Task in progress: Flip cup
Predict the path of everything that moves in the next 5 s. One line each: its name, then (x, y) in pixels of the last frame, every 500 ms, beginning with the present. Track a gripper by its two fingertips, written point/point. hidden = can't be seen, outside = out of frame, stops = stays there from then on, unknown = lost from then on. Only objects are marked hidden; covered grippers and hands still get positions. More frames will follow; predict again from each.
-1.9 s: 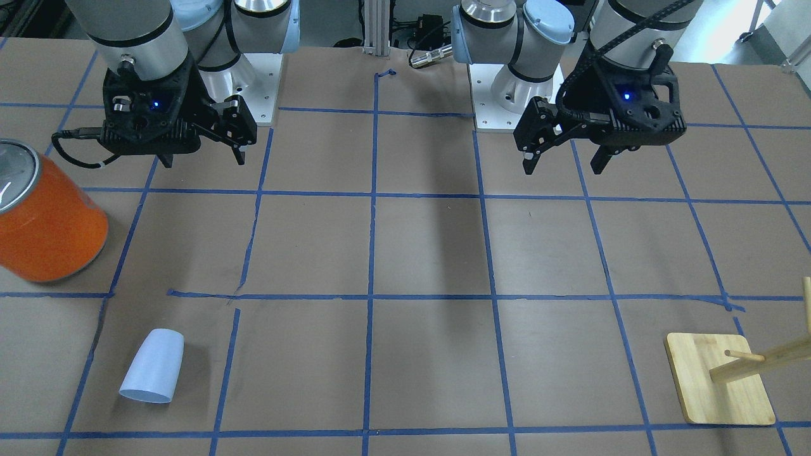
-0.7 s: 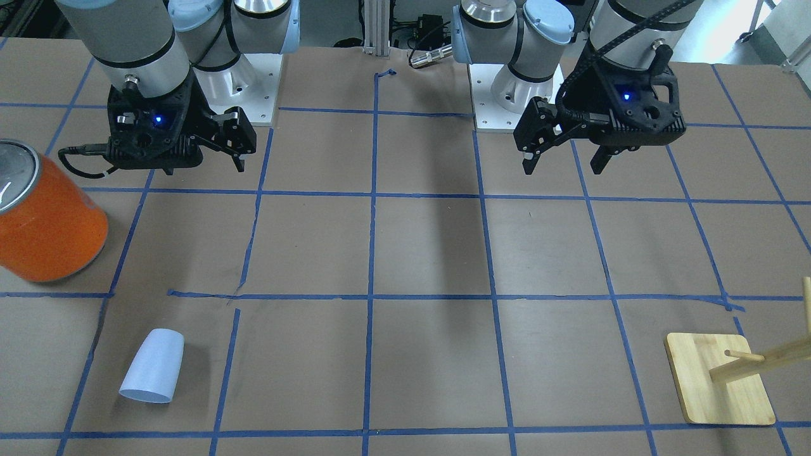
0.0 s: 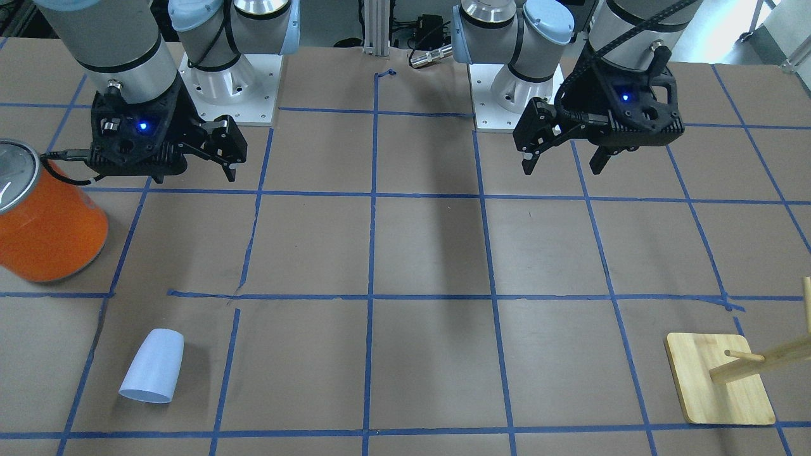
light blue cup: (153, 366) (153, 366) (153, 366) (153, 366) (153, 366) (153, 366) (160, 367) (170, 368) (180, 370) (269, 368) (350, 340)
robot's right gripper: (230, 177)/(165, 178) (202, 200)/(137, 199) (170, 268)/(104, 266) (157, 312)/(94, 310) (168, 343)/(111, 341) (176, 360)/(122, 359) (182, 371)/(129, 370) (179, 379)/(135, 379) (204, 375)/(155, 384) (313, 350)/(277, 382) (403, 319)/(386, 355)

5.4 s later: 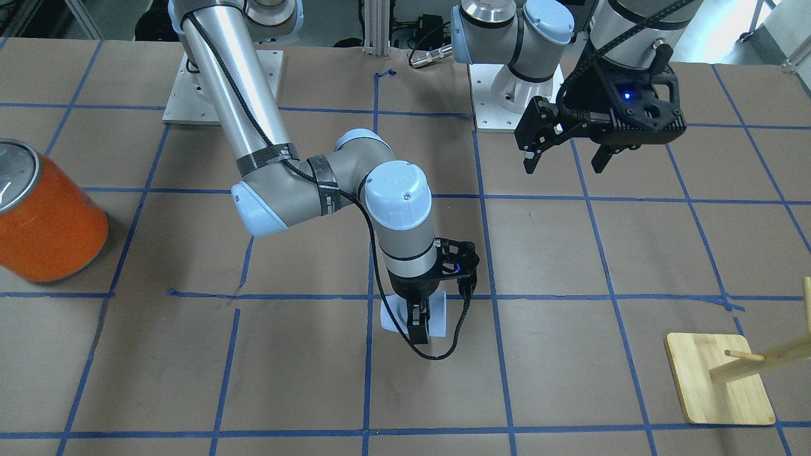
robot's left gripper: (592, 169)/(529, 170) (591, 169)/(529, 170) (591, 169)/(529, 170) (591, 169)/(529, 170) (591, 169)/(529, 170) (590, 168)/(529, 168) (600, 179)/(541, 175) (561, 242)/(513, 226) (501, 285)/(465, 268) (474, 309)/(445, 295) (459, 312)/(434, 299)
robot's right gripper: (423, 301)/(422, 337) (423, 290)/(427, 325) (425, 291)/(430, 326) (429, 295)/(434, 329) (429, 290)/(435, 331) (433, 280)/(430, 323) (390, 264)/(360, 301) (291, 242)/(236, 262) (252, 197)/(190, 203) (210, 201)/(146, 200) (205, 200)/(139, 199)

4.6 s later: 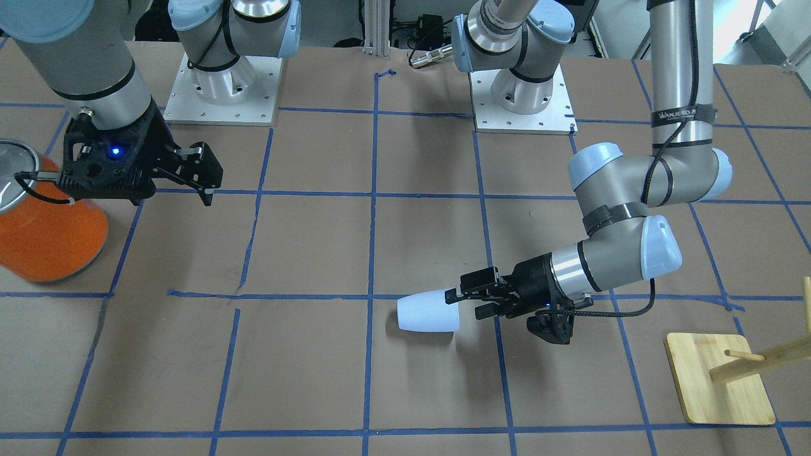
light blue cup: (428, 312) (428, 312) (427, 311) (421, 308) (421, 306) (450, 313) (498, 325) (567, 343) (583, 352) stops
robot's left gripper: (472, 312)/(444, 298) (456, 311)/(432, 299) (443, 309)/(422, 297) (427, 305)/(419, 301) (418, 299)/(417, 298) (447, 307)/(445, 307) (520, 321)/(518, 321) (565, 338)/(562, 338) (570, 354)/(568, 354) (569, 353)/(565, 353) (595, 342)/(558, 340)

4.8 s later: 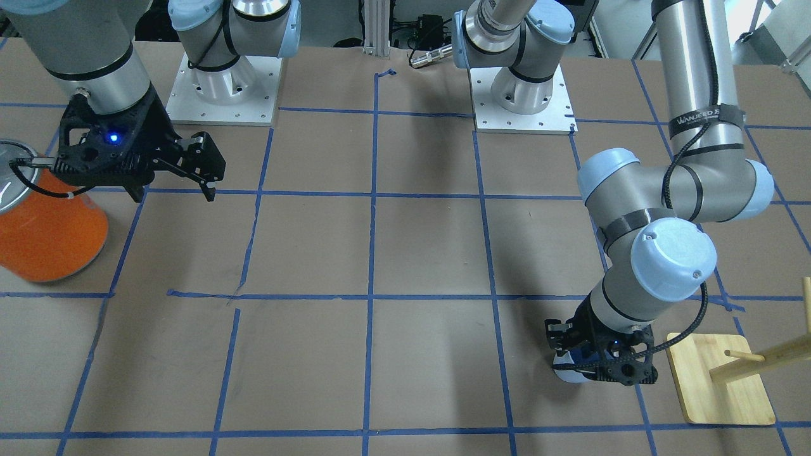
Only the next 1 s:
robot's left gripper: (584, 350)/(561, 349) (593, 300)/(545, 297) (592, 201)/(533, 199)

